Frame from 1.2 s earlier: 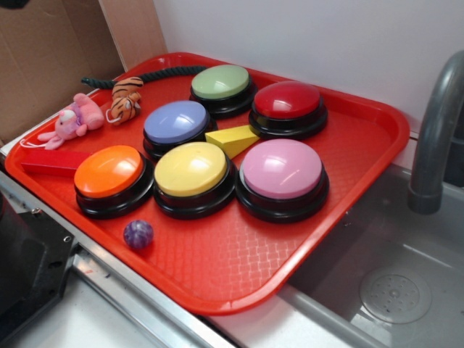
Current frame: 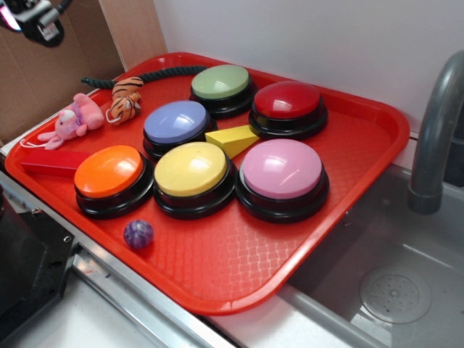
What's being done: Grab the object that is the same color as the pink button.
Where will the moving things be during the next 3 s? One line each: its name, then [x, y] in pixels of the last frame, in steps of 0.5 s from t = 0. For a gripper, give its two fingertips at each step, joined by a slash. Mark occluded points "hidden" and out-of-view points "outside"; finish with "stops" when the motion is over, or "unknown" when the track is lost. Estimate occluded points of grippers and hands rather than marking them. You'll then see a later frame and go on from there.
pink plush bunny: [75, 121] [75, 121] [74, 120] [74, 119] [79, 113] [92, 99] [105, 85]
robot's right gripper: [28, 26]/[57, 38] [47, 57]/[72, 72] [70, 103]/[95, 121] [71, 111]/[98, 125] [72, 115]/[91, 124] [78, 92]/[95, 95] [114, 79]/[131, 85]

